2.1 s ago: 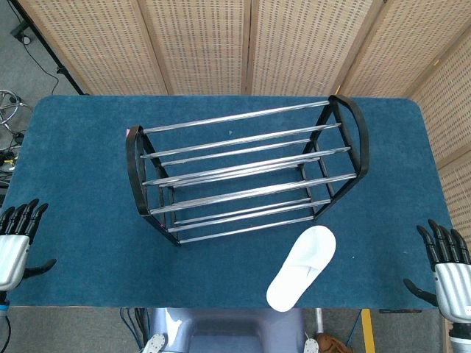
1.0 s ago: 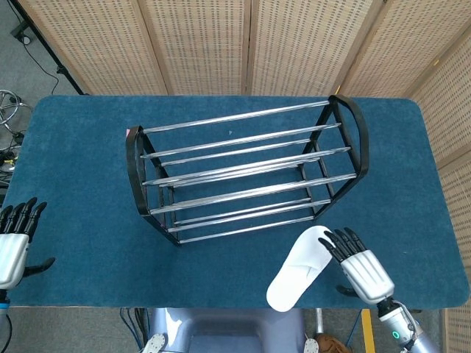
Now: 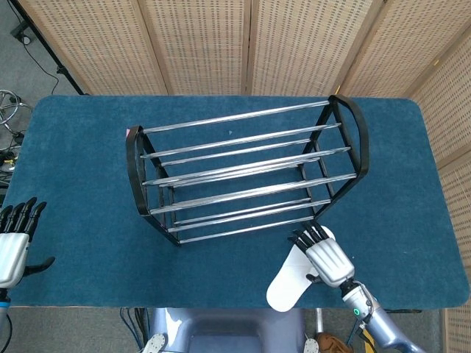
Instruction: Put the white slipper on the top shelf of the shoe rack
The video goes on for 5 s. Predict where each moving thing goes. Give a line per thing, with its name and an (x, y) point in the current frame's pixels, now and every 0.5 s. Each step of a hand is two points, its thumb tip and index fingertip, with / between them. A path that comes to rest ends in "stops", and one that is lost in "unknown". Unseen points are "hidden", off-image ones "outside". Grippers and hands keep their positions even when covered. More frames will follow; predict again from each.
white slipper: (302, 268) (302, 268) (302, 269) (320, 279) (323, 281) (321, 281) (317, 281) (327, 274) (336, 274) (354, 271) (346, 263)
left robot hand: (55, 258)/(46, 202) (55, 258)/(46, 202) (55, 259)/(48, 203) (57, 259)/(50, 204) (57, 259)/(50, 203) (57, 259)/(50, 203) (60, 259)/(54, 205) (70, 258)/(70, 206) (73, 258)/(73, 207) stops
right robot hand: (306, 276)/(288, 238) (304, 273)/(286, 238) (317, 271)/(299, 236) (331, 272)/(312, 239) (327, 278)/(309, 251) (323, 279)/(310, 261) (323, 278)/(316, 267) (335, 272)/(330, 261) (347, 271)/(341, 261) (358, 270)/(347, 253) (353, 256)/(341, 239)

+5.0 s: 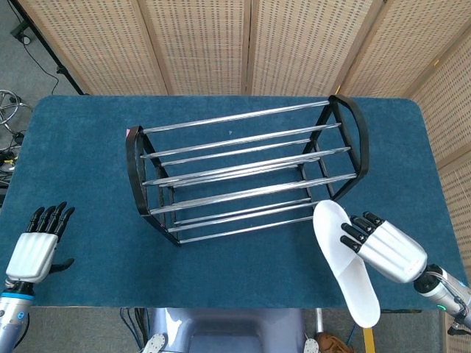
white slipper: (346, 263) (330, 249) (312, 244) (296, 234) (288, 229) (286, 225) (283, 221) (280, 215) (276, 209) (270, 205) (267, 199)
left robot hand: (74, 260)/(74, 207) (73, 259)/(73, 207) (72, 258)/(72, 206) (71, 257)/(70, 205) (70, 256)/(69, 204) (70, 256)/(68, 204) (70, 256)/(68, 204) (68, 254)/(66, 202) (68, 254)/(65, 202) (67, 253)/(63, 200) (66, 253)/(61, 200)
right robot hand: (353, 256)/(341, 239) (331, 249)/(319, 233) (311, 240)/(299, 225) (300, 230)/(288, 214) (294, 225)/(282, 210) (288, 218)/(279, 206) (285, 209)/(277, 196) (284, 202)/(273, 185) (276, 198)/(267, 183) (272, 193)/(264, 179) (271, 184)/(265, 170)

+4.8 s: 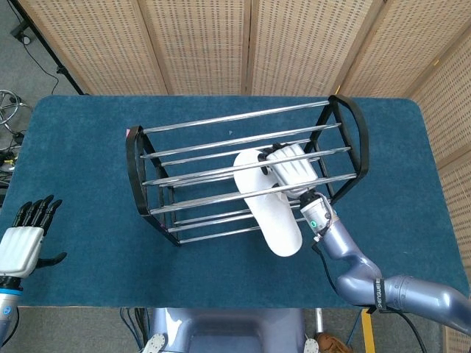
white slipper: (267, 201) (268, 194) (266, 187) stops
right robot hand: (272, 187)/(265, 174) (270, 179)/(264, 164) (266, 173)/(262, 157) (263, 170)/(258, 152) (260, 174)/(249, 146) (260, 179)/(248, 153) (261, 178)/(251, 157) (270, 176)/(263, 159) (286, 182)/(282, 159) (298, 196)/(292, 177) (308, 208)/(299, 189)

